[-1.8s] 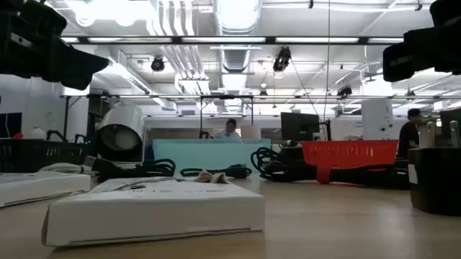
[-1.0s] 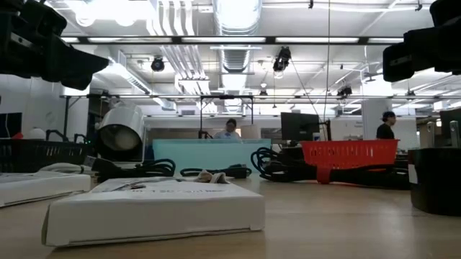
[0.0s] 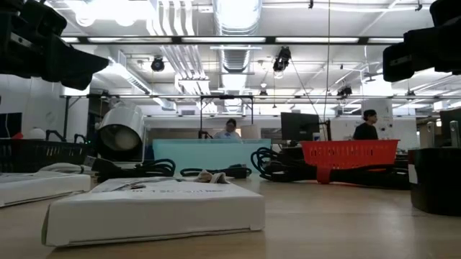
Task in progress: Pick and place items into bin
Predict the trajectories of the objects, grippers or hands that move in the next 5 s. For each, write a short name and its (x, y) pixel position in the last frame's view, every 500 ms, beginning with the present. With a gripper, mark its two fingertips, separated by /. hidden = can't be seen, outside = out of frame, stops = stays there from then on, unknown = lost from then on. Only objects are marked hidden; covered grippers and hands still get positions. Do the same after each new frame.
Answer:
robot's left gripper: (108, 71)/(108, 71) (108, 71)/(108, 71) (108, 71)/(108, 71) (108, 71)/(108, 71) (108, 71)/(108, 71) (108, 71)/(108, 71) (108, 71)/(108, 71) (110, 60)/(110, 60) (114, 50)/(110, 47) (118, 35)/(113, 28) (132, 44)/(127, 37)
robot's right gripper: (408, 35)/(408, 35) (408, 35)/(408, 35) (408, 34)/(408, 35) (408, 35)/(408, 35) (408, 35)/(408, 35) (408, 35)/(408, 35) (408, 29)/(408, 29) (408, 24)/(408, 24) (365, 33)/(362, 36) (357, 27)/(350, 35) (329, 34)/(323, 43)

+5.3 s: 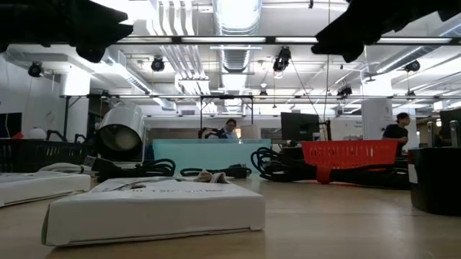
black cable bundle with red strap: (330, 170) (330, 170) (330, 170) (330, 170) (329, 170) (326, 169) (304, 144) (269, 106) (247, 98) (233, 90) (231, 83)
robot's left gripper: (138, 37)/(134, 28) (146, 38)/(142, 31) (145, 38)/(141, 31) stops
robot's right gripper: (314, 42)/(310, 52) (308, 90)/(304, 99) (289, 127)/(288, 133) (300, 164)/(297, 166) (309, 172)/(305, 173) (310, 172)/(308, 173) (295, 145)/(295, 145) (248, 88)/(248, 88) (233, 92)/(233, 92) (232, 92)/(232, 92) (226, 80)/(226, 80)

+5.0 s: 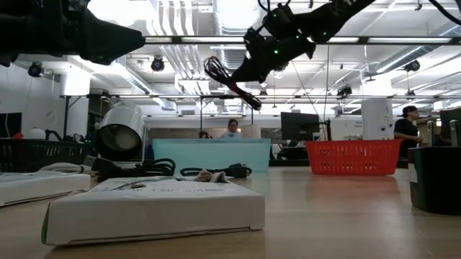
black cable bundle with red strap: (231, 83) (223, 120) hidden hidden hidden hidden hidden hidden hidden hidden hidden
small black coiled cable: (217, 172) (217, 172) (217, 172) (217, 172) (217, 172) (217, 172) (217, 172) (216, 172) (215, 172) (214, 172) (210, 157)
robot's right gripper: (226, 80)/(226, 80) (218, 117)/(218, 117) (218, 131)/(218, 131) (217, 127)/(218, 128) (207, 100)/(205, 106) (226, 110)/(214, 116) (236, 142)/(222, 144) (240, 162)/(227, 161) (240, 172)/(230, 169) (237, 172)/(231, 170) (232, 158)/(230, 157)

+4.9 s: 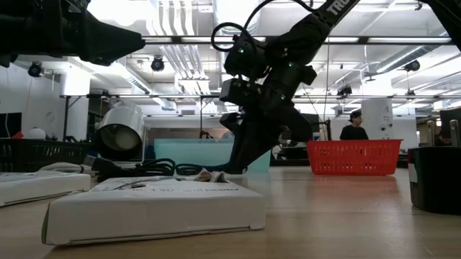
small black coiled cable: (210, 170) (207, 104) (224, 123) hidden hidden hidden hidden hidden hidden hidden hidden
robot's left gripper: (145, 42)/(141, 37) (145, 42)/(141, 37) (145, 42)/(141, 37) (145, 42)/(141, 37) (145, 42)/(141, 37) (145, 43)/(141, 38) (149, 50)/(145, 47) (181, 61)/(177, 59) (175, 106)/(165, 99) (165, 152)/(155, 151) (165, 166)/(155, 168)
robot's right gripper: (234, 166)/(232, 166) (226, 107)/(226, 107) (239, 125)/(239, 124) (240, 126)/(240, 125) (238, 109)/(239, 110) (282, 57)/(282, 59) (323, 29)/(322, 30) (330, 32)/(329, 32) (330, 34)/(329, 33) (328, 40)/(328, 39) (328, 40)/(328, 39)

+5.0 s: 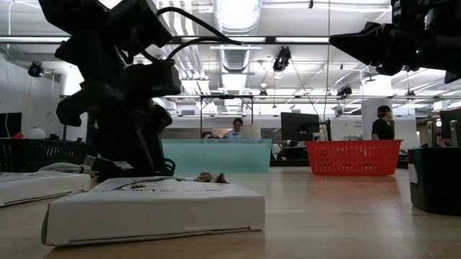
black coiled USB cable: (133, 169) (133, 169) (135, 168) (140, 162) (150, 148) (162, 134) (177, 118) (194, 106) (200, 102) (202, 99) (203, 97)
robot's left gripper: (165, 166)/(155, 168) (164, 167)/(154, 170) (159, 168)/(159, 168) (166, 158)/(165, 158) (182, 139)/(182, 139) (184, 125)/(183, 125) (198, 109)/(197, 109) (210, 99)/(209, 99) (210, 98)/(210, 98) (213, 93)/(213, 94) (213, 93)/(213, 93)

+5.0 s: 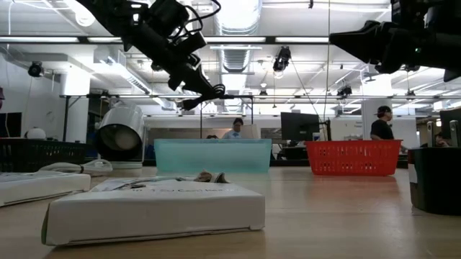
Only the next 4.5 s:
black coiled USB cable: (203, 97) (202, 100) (201, 103) (202, 114) (203, 119) (212, 162) stops
robot's left gripper: (213, 93)/(213, 93) (213, 93)/(213, 93) (211, 95)/(211, 95) (212, 111)/(212, 111) (213, 115)/(213, 115) (213, 114)/(213, 116) (162, 125)/(170, 120) (123, 129)/(138, 124) (99, 144)/(116, 141) (76, 161)/(92, 161)
robot's right gripper: (328, 38)/(327, 37) (327, 37)/(327, 36) (327, 37)/(327, 37) (327, 38)/(327, 37) (327, 38)/(327, 38) (327, 38)/(327, 37) (327, 35)/(327, 34) (326, 27)/(325, 27) stops

